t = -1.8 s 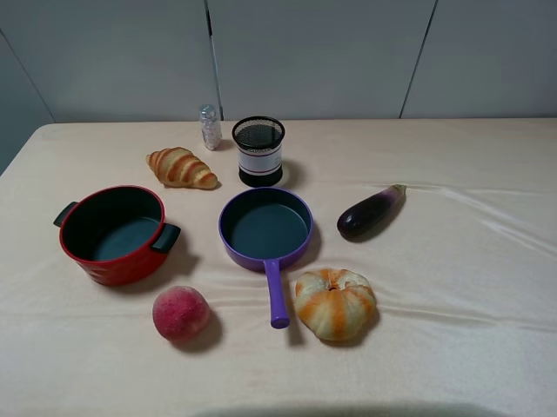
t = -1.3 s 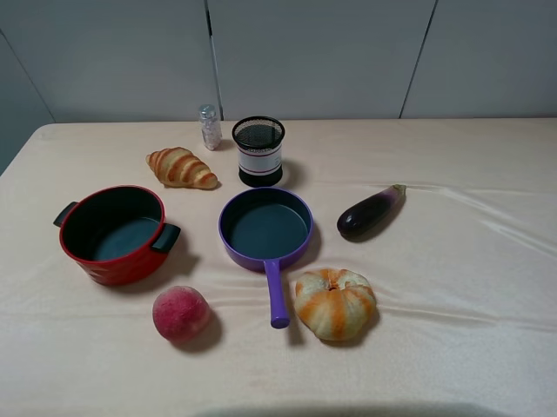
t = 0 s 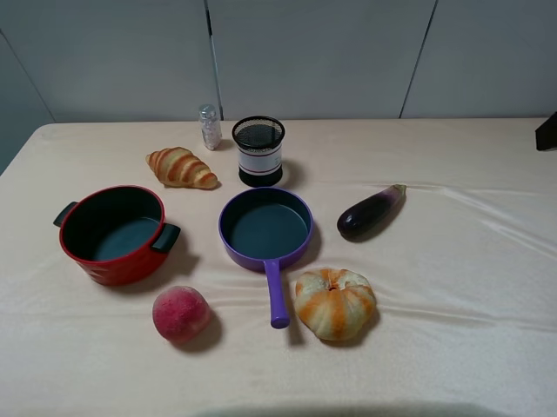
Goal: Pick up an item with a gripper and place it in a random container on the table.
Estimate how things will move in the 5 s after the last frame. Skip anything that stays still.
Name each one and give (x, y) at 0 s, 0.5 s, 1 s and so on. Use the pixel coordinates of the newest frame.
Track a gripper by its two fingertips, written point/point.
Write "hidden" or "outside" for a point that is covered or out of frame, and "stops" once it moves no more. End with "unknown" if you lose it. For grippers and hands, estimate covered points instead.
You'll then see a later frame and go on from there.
purple eggplant: (369, 212) (369, 212) (369, 212) (369, 212) (369, 212) (369, 212) (369, 212) (373, 214) (380, 217) (383, 214) (387, 215)
black robot gripper: (538, 149)/(555, 151) (477, 144)/(550, 143) (417, 136)/(496, 137) (385, 154)/(457, 158) (368, 178)/(434, 187) (358, 196)/(418, 209) (351, 207)/(409, 225) (357, 214)/(402, 228) (366, 219)/(393, 226) (368, 216)/(396, 223) (371, 219)/(401, 225)

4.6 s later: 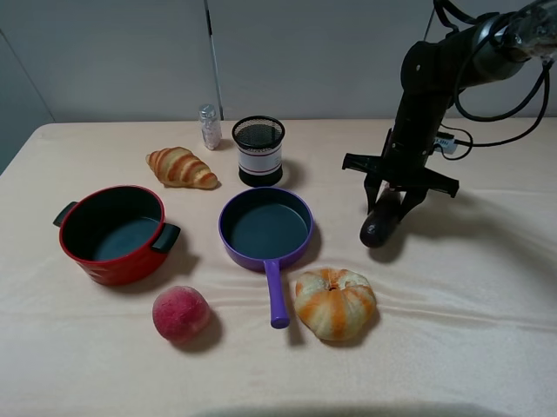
purple eggplant: (384, 213) (387, 216) (369, 216) (345, 219) (315, 221) (295, 216) (282, 213) (274, 212) (270, 213) stops
black robot gripper: (369, 215)/(398, 222) (371, 221)/(401, 226) (352, 220)/(384, 222) (327, 220)/(360, 220) (297, 220)/(329, 216) (277, 214)/(308, 208) (261, 209)/(292, 200) (251, 209)/(280, 197) (245, 211)/(280, 195) (239, 213)/(283, 193) (234, 211)/(286, 187)

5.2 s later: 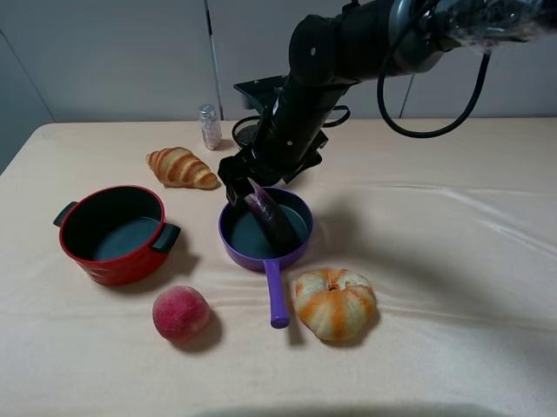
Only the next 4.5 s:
black robot gripper: (233, 206)/(286, 182) (266, 202)/(321, 169) (302, 202)/(358, 160) (355, 231)/(411, 179) (425, 285)/(483, 222) outside outside outside outside outside

